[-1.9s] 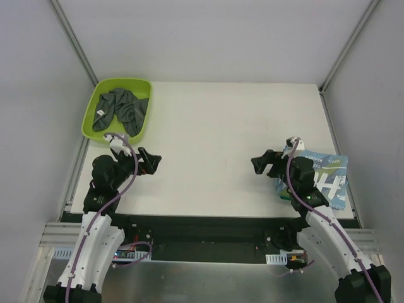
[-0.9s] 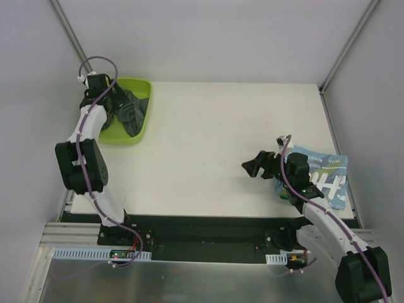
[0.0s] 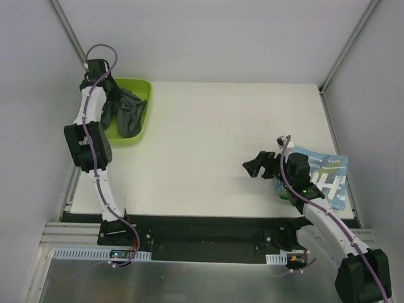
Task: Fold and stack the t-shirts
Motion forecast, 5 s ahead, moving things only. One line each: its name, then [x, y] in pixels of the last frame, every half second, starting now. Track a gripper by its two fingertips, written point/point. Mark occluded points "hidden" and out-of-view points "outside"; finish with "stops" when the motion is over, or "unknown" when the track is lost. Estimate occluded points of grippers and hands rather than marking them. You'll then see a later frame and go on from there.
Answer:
dark gray t-shirt: [123, 111] [132, 100] [203, 129] [209, 153] [210, 157] [210, 157] [210, 157] [210, 157] [211, 157] [212, 157] [202, 151]
robot's left gripper: [121, 96]/[121, 95] [116, 44]/[116, 44] [189, 62]/[189, 62] [164, 128]/[176, 119] [172, 140]/[188, 137] [195, 151]/[213, 152] [224, 149]/[241, 155] [229, 150]/[242, 157] [232, 155]/[238, 158] [226, 154]/[227, 154] [168, 141]/[168, 141]
robot's right gripper: [244, 164]/[259, 162] [246, 160]/[262, 158] [249, 157]/[266, 157] [252, 161]/[270, 163] [239, 176]/[258, 174] [237, 199]/[253, 197] [242, 196]/[247, 196] [244, 196]/[246, 196] [244, 196]/[246, 196] [247, 195]/[248, 195] [255, 184]/[255, 184]

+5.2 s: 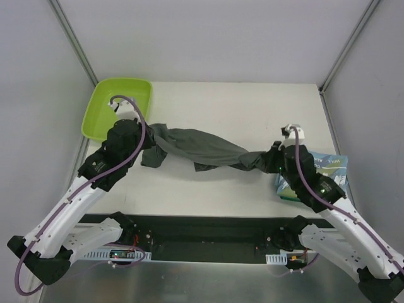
dark gray t-shirt: [198, 148] [211, 144] [211, 135] [215, 128] [216, 117] [214, 135] [213, 140] [213, 140] [212, 142] stops
robot's left gripper: [153, 129]/[154, 129] [133, 103]/[133, 103] [111, 79]/[111, 79] [145, 32]/[146, 32] [147, 84]/[147, 84] [148, 161]/[167, 160] [156, 163]/[174, 159] [158, 170]/[176, 163] [148, 168]/[167, 159] [135, 176]/[154, 164] [128, 187]/[142, 174]
robot's right gripper: [264, 155]/[264, 155] [290, 121]/[290, 121] [322, 99]/[322, 99] [289, 44]/[289, 44] [292, 89]/[292, 89] [248, 182]/[259, 178] [244, 175]/[262, 172] [240, 180]/[258, 179] [233, 193]/[251, 193] [230, 203]/[249, 198] [232, 205]/[249, 195]

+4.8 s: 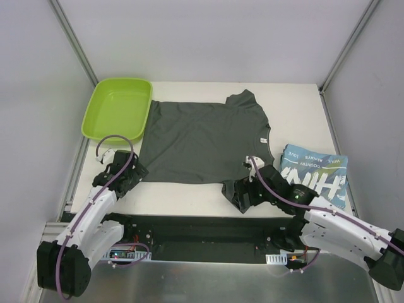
dark gray t-shirt: [210, 144] [210, 144] [210, 144] [210, 145] [210, 147] [212, 153] [210, 151] [209, 145] [209, 141] stops
robot's left gripper: [127, 187]/[143, 173] [135, 184]/[140, 180] [138, 178]/[138, 178] [138, 179]/[138, 179] [139, 183]/[139, 182] [142, 185]/[142, 184] [142, 173]/[142, 173] [142, 159]/[142, 158] [143, 151]/[144, 151] [143, 149]/[146, 147] [148, 148]/[166, 137]
robot's right gripper: [232, 201]/[249, 193] [233, 207]/[250, 197] [231, 214]/[245, 202] [234, 211]/[241, 205] [242, 211]/[242, 211] [246, 215]/[246, 215] [251, 185]/[251, 185] [256, 162]/[256, 162] [254, 147]/[254, 147] [250, 136]/[252, 134] [246, 139]/[264, 128]

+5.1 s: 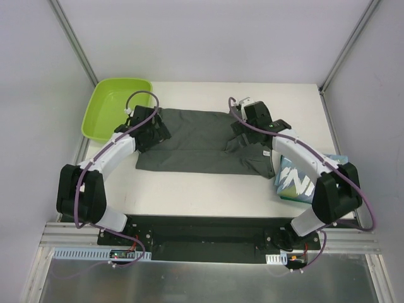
dark gray t-shirt: [209, 141] [209, 141] [209, 141] [208, 142] [206, 151] [205, 174] stops
robot's left gripper: [150, 147]/[168, 137] [155, 158]/[173, 148] [151, 160]/[169, 150] [151, 160]/[169, 151] [149, 172]/[166, 161] [144, 199]/[161, 186] [135, 174]/[154, 161] [142, 145]/[159, 137] [142, 143]/[155, 137] [148, 143]/[150, 142] [148, 144]/[149, 144]
robot's right gripper: [243, 141]/[263, 132] [238, 165]/[257, 164] [251, 161]/[270, 164] [235, 161]/[253, 158] [232, 179]/[251, 175] [235, 205]/[254, 200] [238, 169]/[259, 166] [247, 158]/[269, 158] [248, 161]/[268, 160] [249, 161]/[270, 159] [241, 132]/[261, 131]

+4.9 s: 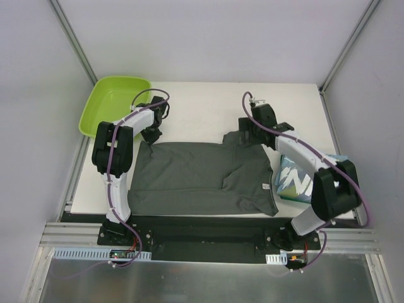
dark gray t-shirt: [205, 176] [205, 176] [205, 175] [206, 173] [205, 174] [205, 180] [204, 184] stops
robot's left gripper: [148, 144]/[149, 144] [149, 144]/[150, 144] [150, 144]/[150, 144] [152, 139]/[153, 139] [152, 144]/[152, 144] [149, 156]/[149, 156] [145, 164]/[146, 164] [144, 171]/[144, 171] [138, 187]/[149, 182] [143, 178]/[162, 167] [143, 179]/[163, 169]
robot's right gripper: [243, 139]/[263, 138] [235, 126]/[250, 124] [243, 130]/[245, 130] [242, 121]/[242, 121] [240, 128]/[240, 128] [241, 148]/[241, 148] [246, 155]/[246, 155] [249, 158]/[249, 158] [249, 181]/[252, 180] [238, 179]/[253, 175] [228, 179]/[244, 176]

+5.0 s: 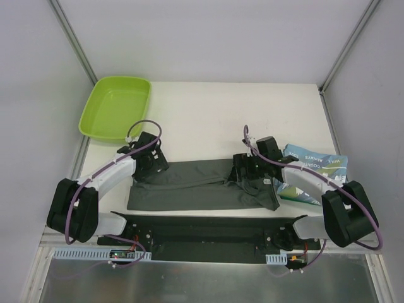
robot's left gripper: [144, 179]/[164, 169] [131, 188]/[151, 176] [132, 179]/[151, 167] [139, 183]/[158, 172] [139, 184]/[158, 174] stops
robot's right gripper: [229, 179]/[244, 176] [219, 194]/[232, 186] [227, 188]/[245, 180] [222, 195]/[238, 187] [223, 207]/[239, 195] [243, 180]/[264, 177] [255, 174]/[269, 176] [264, 170]/[264, 170] [262, 157]/[268, 157] [250, 160]/[269, 162] [229, 175]/[245, 174]

